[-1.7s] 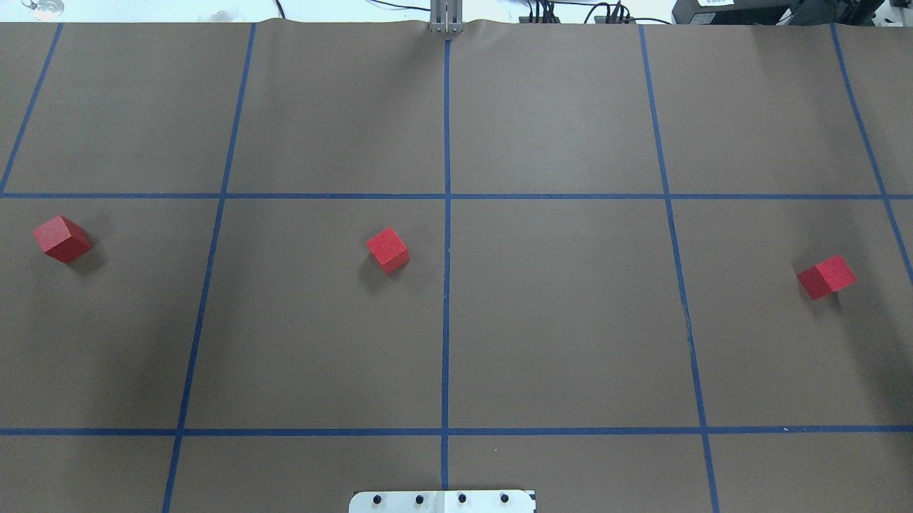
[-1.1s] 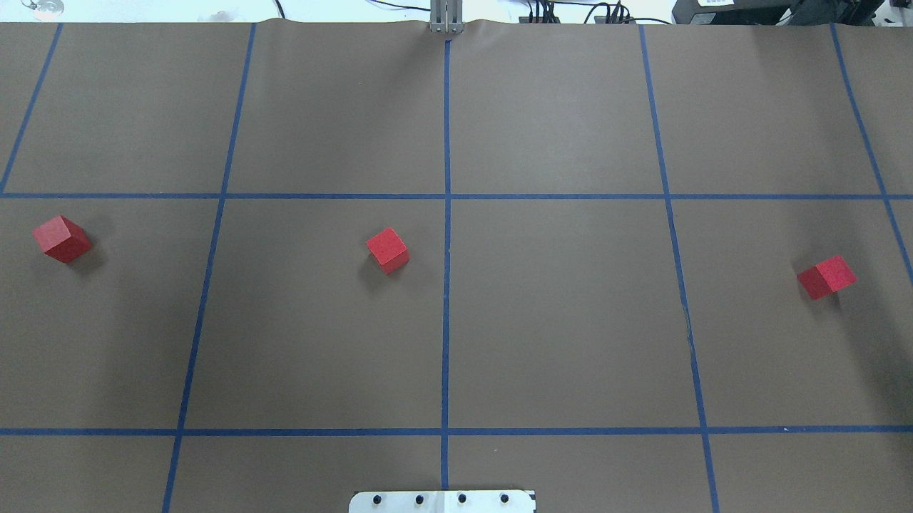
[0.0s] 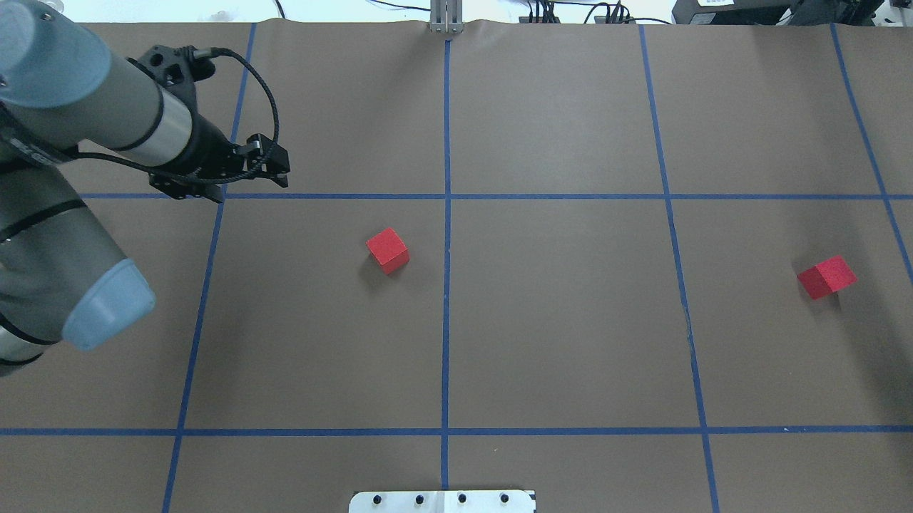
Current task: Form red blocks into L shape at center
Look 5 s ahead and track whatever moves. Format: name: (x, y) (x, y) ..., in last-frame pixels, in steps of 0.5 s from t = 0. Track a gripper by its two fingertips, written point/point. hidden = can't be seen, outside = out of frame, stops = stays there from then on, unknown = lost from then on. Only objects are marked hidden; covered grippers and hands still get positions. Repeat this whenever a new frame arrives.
red cube: (388, 251) (388, 251) (388, 251) (388, 251) (388, 251) (392, 246) (401, 236) (410, 227) (420, 223) (430, 227) (441, 232)
robot's left gripper: (224, 194)/(284, 181) (309, 215)/(366, 199) (342, 234)/(395, 218) (364, 244)/(414, 227) (360, 246)/(410, 230) (359, 251)/(407, 235) (366, 250)/(400, 239) (383, 229)/(412, 220) (411, 212)/(442, 208) (435, 222)/(465, 220) (434, 227)/(463, 227)

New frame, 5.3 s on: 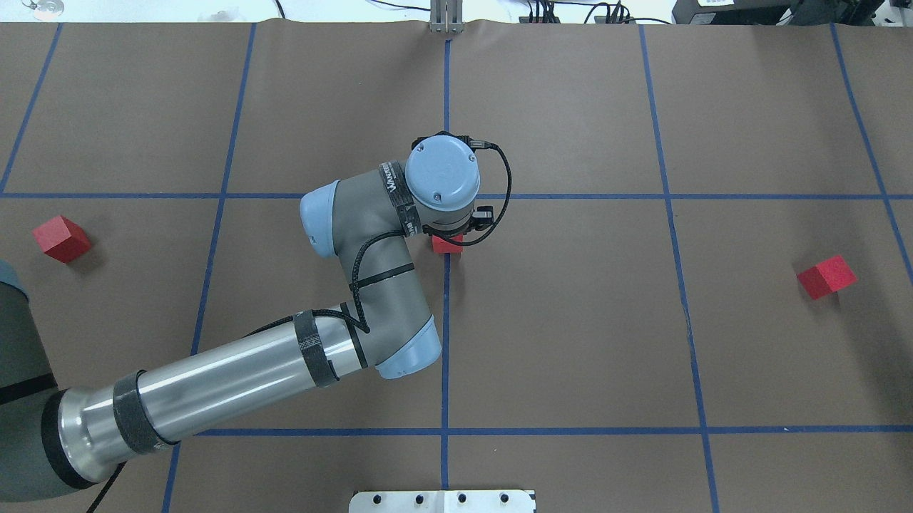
robot's left gripper: (432, 229)/(461, 228) (422, 230)/(472, 228) (423, 219)/(474, 217) (409, 191)/(464, 188) (338, 175)/(394, 171) (255, 165)/(314, 166) (245, 165)/(305, 166) stops
robot's right gripper: outside outside outside outside (906, 180)/outside (870, 214)/outside (841, 242)/(880, 221) (825, 262)/(863, 239) (818, 276)/(855, 253) (815, 287)/(852, 265) (816, 284)/(843, 269)

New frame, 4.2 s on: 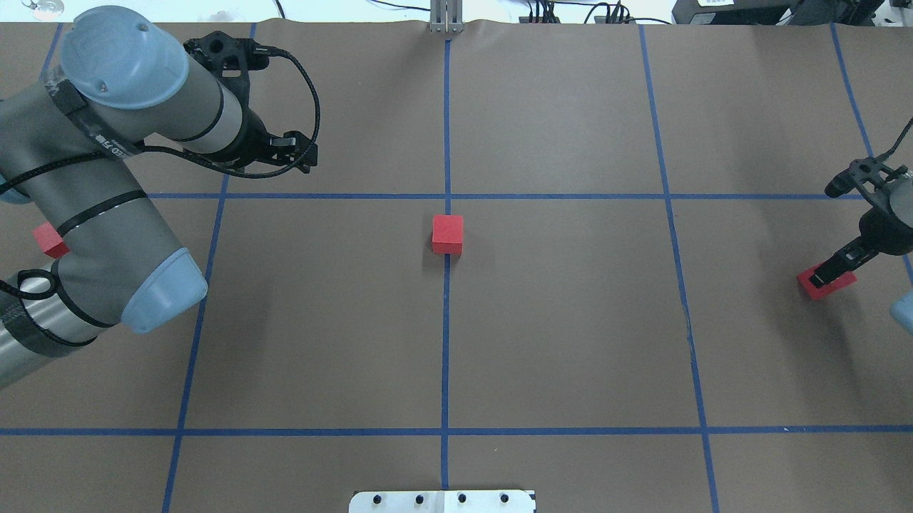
red cube: (826, 278) (827, 277) (815, 264) (766, 224) (674, 190) (597, 201) (523, 225) (449, 249) (423, 261) (433, 262) (441, 262)
robot's left gripper: (245, 165)/(305, 166) (245, 166)/(304, 167) (244, 167)/(303, 168) (228, 170)/(288, 172) (142, 148)/(204, 157) outside/(54, 128) outside stops
robot's right gripper: (816, 282)/(852, 259) (815, 289)/(851, 267) (813, 278)/(835, 265) (757, 224)/(782, 212) (660, 185)/(689, 175) (550, 206)/(583, 201) (470, 242)/(506, 238) (421, 257)/(455, 256) (406, 262)/(439, 263) (418, 263)/(450, 264) (428, 264)/(459, 265)

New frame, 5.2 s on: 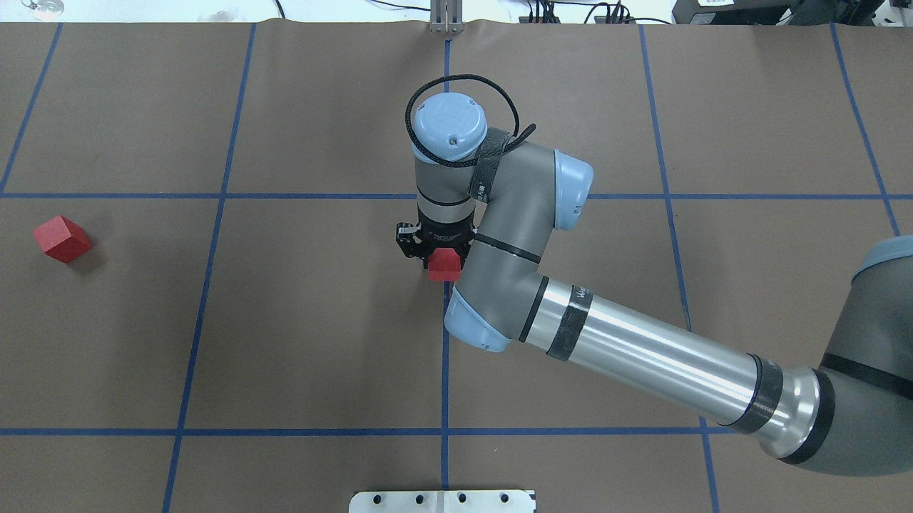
robot's left gripper: outside outside outside outside outside outside outside/(9, 143) (12, 204)/(64, 201) (17, 216)/(70, 204) (17, 231)/(70, 215) (32, 242)/(85, 226)
robot's right gripper: (429, 263)/(460, 264) (433, 261)/(463, 262) (434, 259)/(465, 260) (429, 254)/(470, 255) (429, 250)/(471, 251) (432, 219)/(482, 222) (477, 188)/(532, 194) (533, 182)/(587, 184) (541, 181)/(596, 182) stops

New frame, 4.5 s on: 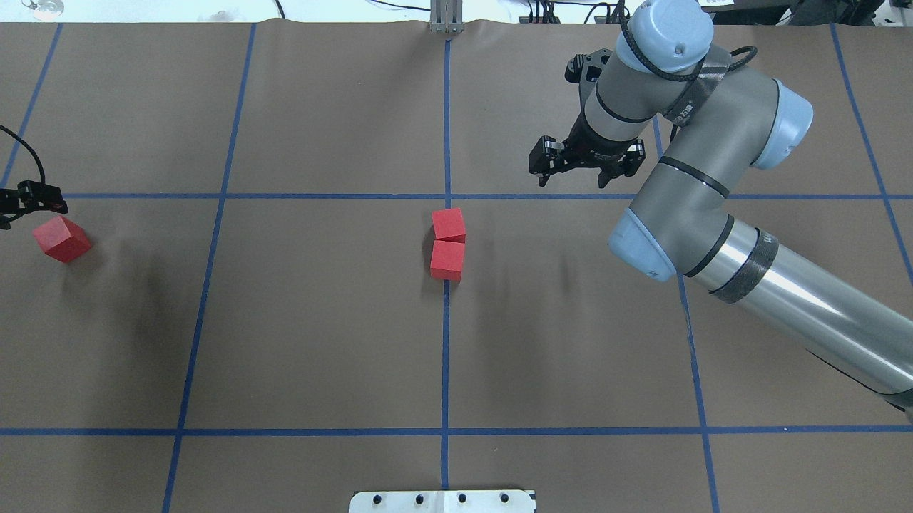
red cube: (63, 239) (64, 239) (66, 238) (124, 216) (245, 169) (344, 186) (391, 207) (403, 221) (409, 226) (414, 229) (416, 229)
robot's left gripper: (17, 230)/(70, 215) (32, 242)/(85, 226) (41, 243)/(85, 229) (81, 214)/(111, 204) (225, 162)/(250, 143) (336, 200)/(350, 175) (387, 221)/(396, 195) (396, 236)/(403, 210) (401, 243)/(408, 217) (406, 243)/(413, 217) (409, 240)/(416, 214)
robot's right gripper: (545, 181)/(599, 183) (546, 182)/(600, 183) (547, 183)/(601, 185) (548, 184)/(602, 185) (571, 167)/(625, 171) (589, 160)/(643, 164) stops

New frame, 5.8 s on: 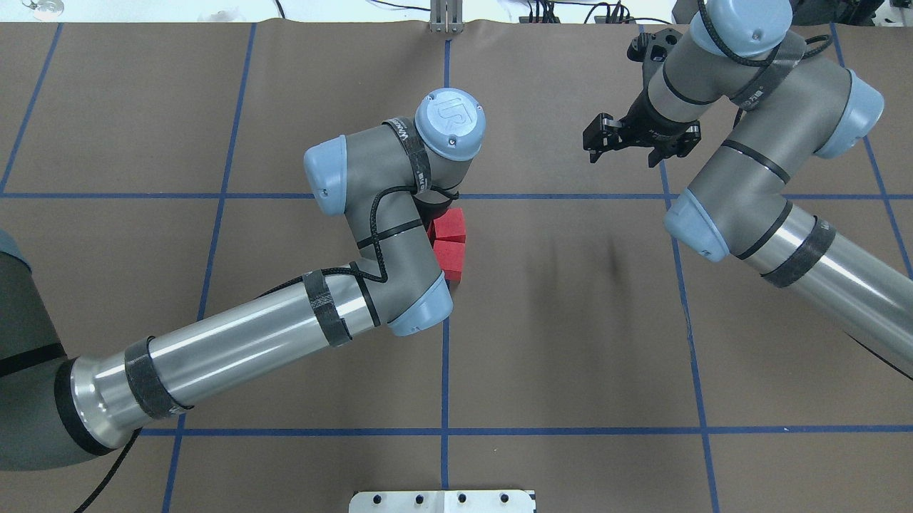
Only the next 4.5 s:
robot's left gripper: (411, 242)/(418, 216) (411, 241)/(418, 215) (410, 242)/(418, 209) (396, 237)/(409, 191) (317, 222)/(343, 177) (144, 214)/(199, 182) (7, 187)/(77, 179) outside outside outside
robot's right gripper: (594, 157)/(647, 161) (594, 157)/(648, 161) (594, 157)/(648, 161) (595, 155)/(648, 159) (602, 145)/(656, 149) (660, 131)/(713, 135) (779, 124)/(832, 123) (891, 135)/outside outside outside

